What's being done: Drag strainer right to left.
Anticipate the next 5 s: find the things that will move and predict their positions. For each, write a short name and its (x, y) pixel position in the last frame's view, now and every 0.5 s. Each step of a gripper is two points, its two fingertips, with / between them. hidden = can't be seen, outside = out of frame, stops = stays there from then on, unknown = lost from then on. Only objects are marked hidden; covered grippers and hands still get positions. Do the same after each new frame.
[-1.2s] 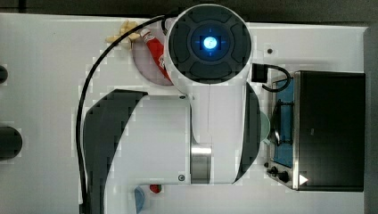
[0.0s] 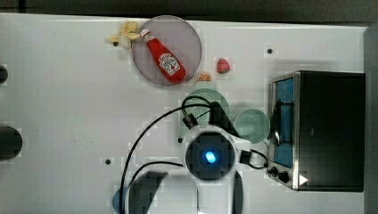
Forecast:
green oval strainer: (204, 125) (204, 125) (202, 125) (199, 124) (188, 126) (170, 126) (151, 126) (133, 125) (119, 122) (101, 122) (84, 123)
gripper: (209, 154)/(193, 126) (195, 146)/(189, 120) (191, 141)/(187, 117) (181, 142)/(178, 118) (170, 142)/(167, 118) (152, 142)/(149, 118) (139, 141)/(138, 117) (116, 139)/(115, 115) (98, 134)/(98, 110) (86, 134)/(87, 110) (78, 136)/(80, 112)

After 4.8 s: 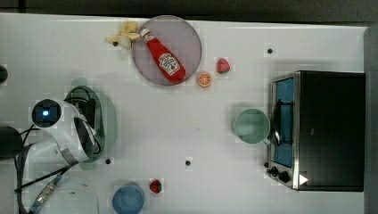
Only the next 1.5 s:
gripper: (82, 136)/(84, 113) (70, 135)/(73, 111) (72, 145)/(72, 121) (78, 123)/(65, 95)

